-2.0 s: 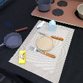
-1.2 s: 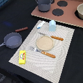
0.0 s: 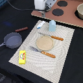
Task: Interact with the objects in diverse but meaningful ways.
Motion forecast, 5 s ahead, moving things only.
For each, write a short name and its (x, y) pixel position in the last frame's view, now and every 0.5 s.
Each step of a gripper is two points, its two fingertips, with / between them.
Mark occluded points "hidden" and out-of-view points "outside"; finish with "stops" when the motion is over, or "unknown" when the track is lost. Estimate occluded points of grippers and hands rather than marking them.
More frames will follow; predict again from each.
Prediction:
light blue milk carton: (52, 26) (52, 26) (52, 26) (52, 26) (52, 26) (52, 26) (52, 26) (52, 26) (52, 26) (54, 26) (54, 28)
gripper: (44, 14)/(49, 8) (48, 16)/(50, 9) (51, 19)/(52, 12) (53, 23)/(54, 16) (54, 22)/(54, 15) (53, 24)/(53, 17) (53, 25)/(53, 18) (52, 27)/(52, 20) (52, 27)/(52, 22) (54, 26)/(54, 22) (55, 27)/(56, 22)

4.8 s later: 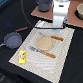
light blue milk carton: (56, 26) (52, 31) (45, 41) (39, 51) (33, 58) stops
gripper: (56, 27)/(56, 21) (50, 32)/(52, 26) (40, 44)/(43, 38) (32, 54)/(37, 48) (31, 59)/(36, 52) (30, 62)/(39, 50) (42, 51)/(49, 38) (49, 43)/(53, 31) (47, 39)/(51, 28) (47, 37)/(50, 26) (46, 33)/(49, 23)

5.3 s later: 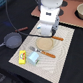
gripper: (46, 32)/(49, 22) (47, 29)/(49, 19) (49, 26)/(50, 17) (50, 24)/(51, 14) (51, 22)/(51, 13) (51, 20)/(51, 12) (49, 20)/(49, 12) (45, 22)/(46, 14) (43, 24)/(43, 16) (44, 24)/(42, 17) (44, 26)/(41, 19)

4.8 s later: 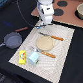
white and blue toy fish: (41, 25) (41, 25) (41, 25) (41, 24) (41, 24) (39, 27) (35, 31) (33, 35) (33, 35) stops
gripper: (45, 25)/(41, 18) (43, 27)/(39, 20) (43, 26)/(38, 21) (42, 25)/(40, 22) (42, 24)/(41, 23) (41, 26)/(40, 24) (35, 32)/(34, 30) (33, 34)/(32, 30) (35, 27)/(32, 21) (29, 23)/(27, 16) (24, 25)/(23, 18)

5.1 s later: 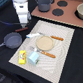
brown toy sausage: (22, 29) (22, 29) (22, 29) (22, 29) (22, 29) (22, 29) (27, 26) (34, 26) (40, 26) (45, 25) (45, 26)
gripper: (24, 25)/(23, 18) (24, 26)/(23, 19) (24, 28)/(22, 21) (23, 31)/(22, 23) (22, 31)/(21, 26) (22, 30)/(22, 28) (28, 25)/(28, 24) (34, 25)/(33, 23) (40, 26)/(40, 25) (46, 24)/(45, 23) (46, 26)/(46, 25)

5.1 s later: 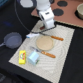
brown toy sausage: (46, 26) (46, 27) (46, 28) stops
gripper: (46, 26)/(46, 25) (51, 25)/(48, 20) (46, 24)/(43, 18) (38, 25)/(35, 18) (30, 25)/(29, 18) (22, 23)/(24, 15) (16, 27)/(19, 19) (15, 30)/(17, 22) (16, 32)/(17, 24) (16, 34)/(17, 26) (16, 36)/(16, 28)

